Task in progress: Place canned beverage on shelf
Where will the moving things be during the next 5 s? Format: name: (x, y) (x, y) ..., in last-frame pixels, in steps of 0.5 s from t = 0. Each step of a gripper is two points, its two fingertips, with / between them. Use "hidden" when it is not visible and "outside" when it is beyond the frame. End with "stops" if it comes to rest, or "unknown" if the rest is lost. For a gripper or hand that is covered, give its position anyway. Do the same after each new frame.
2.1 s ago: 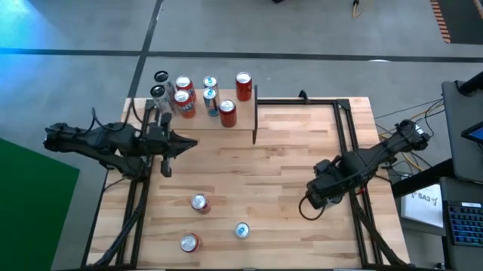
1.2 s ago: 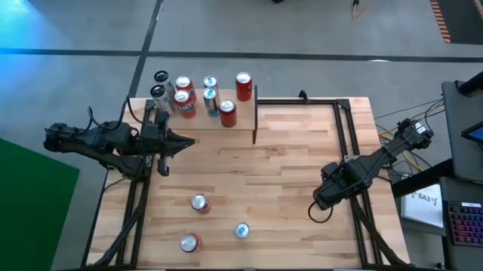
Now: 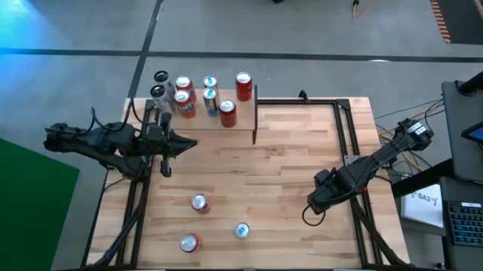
tall silver can with black lid: hidden hidden (294, 175) (275, 174) (260, 174) (256, 176) (253, 176) (252, 173) (241, 166) (224, 157) (220, 152)
robot's left gripper: (197, 142)/(197, 142) (200, 144)/(200, 144) (212, 153)/(212, 153) (229, 171)/(229, 176) (244, 171)/(243, 187) (252, 168)/(251, 185) (251, 169)/(251, 183) (251, 168)/(251, 182) (240, 163)/(241, 177) (216, 151)/(220, 166) (214, 146)/(220, 160)
robot's right gripper: (325, 205)/(337, 198) (323, 199)/(334, 193) (301, 182)/(309, 173) (277, 179)/(279, 166) (268, 180)/(267, 166) (262, 183)/(261, 169) (261, 184)/(259, 169) (264, 183)/(261, 165) (266, 168)/(265, 147) (251, 154)/(254, 134) (237, 160)/(239, 141)

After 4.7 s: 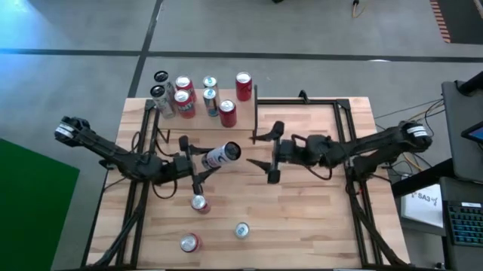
tall silver can with black lid: (221, 155) (220, 150) (218, 148) (218, 148) (220, 142) (216, 129) (203, 120) (188, 118) (183, 117) stops
robot's left gripper: (216, 150)/(220, 165) (213, 145)/(219, 159) (212, 142)/(219, 156) (212, 142)/(219, 157) (207, 138)/(215, 156) (181, 123)/(190, 140) (159, 108)/(169, 122) (149, 102)/(159, 116) stops
robot's right gripper: (246, 159)/(248, 139) (231, 163)/(232, 144) (225, 158)/(225, 139) (213, 156)/(214, 139) (216, 150)/(216, 135) (207, 136)/(209, 123) (198, 126)/(199, 113) (180, 121)/(181, 108) stops

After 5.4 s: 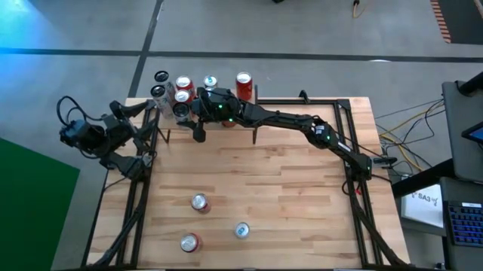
tall silver can with black lid: (183, 117) (183, 117) (182, 123) (182, 125) (182, 127) (182, 128) (182, 128) (179, 127) (171, 123) (163, 119) (163, 119)
robot's left gripper: (150, 104)/(159, 118) (151, 105)/(161, 119) (160, 114)/(167, 129) (169, 120)/(177, 138) (173, 117)/(182, 134) (179, 117)/(189, 134) (181, 118)/(189, 130) (177, 115)/(186, 127) (158, 105)/(169, 113) stops
robot's right gripper: (178, 120)/(179, 108) (178, 121)/(180, 109) (178, 124)/(179, 111) (177, 130)/(177, 117) (176, 133)/(176, 118) (177, 134)/(176, 119) (177, 135)/(176, 120) (178, 135)/(177, 118) (189, 131)/(188, 112) (196, 129)/(196, 111) (197, 130)/(196, 112)

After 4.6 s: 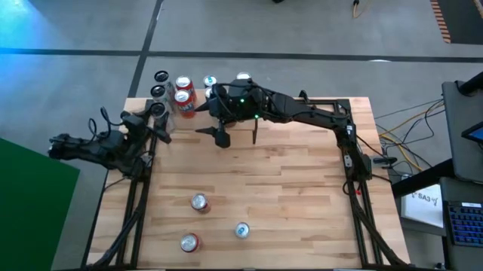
robot's left gripper: (156, 105)/(168, 111) (156, 105)/(168, 109) (156, 104)/(168, 108) (155, 103)/(168, 107) (155, 103)/(168, 106) (153, 102)/(167, 104) (152, 101)/(166, 103) (150, 100)/(166, 103) (147, 98)/(164, 100) (144, 92)/(162, 95) (164, 95)/(177, 105)
robot's right gripper: (197, 130)/(196, 111) (197, 130)/(196, 112) (197, 131)/(196, 112) (198, 131)/(197, 113) (198, 131)/(197, 113) (198, 132)/(197, 114) (198, 133)/(197, 115) (198, 133)/(197, 115) (199, 134)/(198, 116) (199, 134)/(198, 116) (209, 137)/(207, 118)

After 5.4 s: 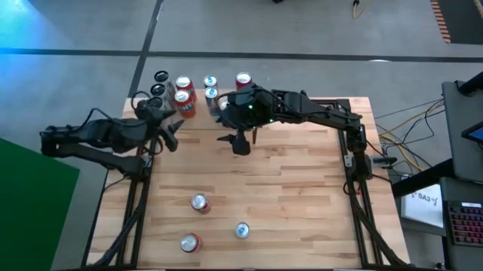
robot's left gripper: (177, 111)/(184, 120) (166, 126)/(167, 127) (153, 116)/(153, 116) (153, 119)/(153, 119) (153, 125)/(153, 125) (153, 119)/(153, 119) (153, 118)/(153, 118) (153, 115)/(153, 115) (151, 113)/(151, 113) (155, 113)/(155, 113) (150, 111)/(150, 111)
robot's right gripper: (218, 139)/(216, 123) (224, 136)/(223, 130) (232, 127)/(232, 126) (212, 104)/(212, 104) (202, 106)/(202, 106) (192, 107)/(192, 107) (184, 106)/(184, 106) (186, 108)/(186, 108) stops

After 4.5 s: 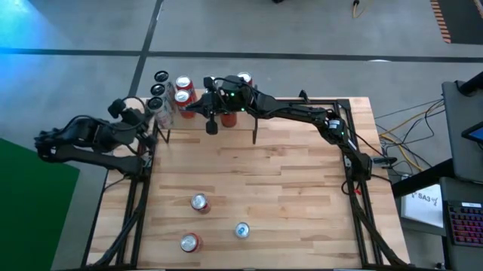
robot's left gripper: (155, 113)/(155, 113) (150, 111)/(150, 111) (154, 113)/(154, 113) (154, 112)/(154, 112) (154, 112)/(154, 112) (153, 111)/(153, 111) (153, 111)/(153, 111) (151, 110)/(151, 110) (157, 108)/(157, 108) (166, 106)/(166, 106) (177, 104)/(177, 104)
robot's right gripper: (186, 108)/(186, 108) (187, 109)/(187, 109) (187, 109)/(187, 109) (187, 109)/(187, 109) (187, 109)/(187, 109) (187, 109)/(187, 109) (187, 109)/(187, 109) (187, 109)/(187, 109) (188, 109)/(188, 109) (199, 103)/(199, 103) (215, 100)/(215, 100)

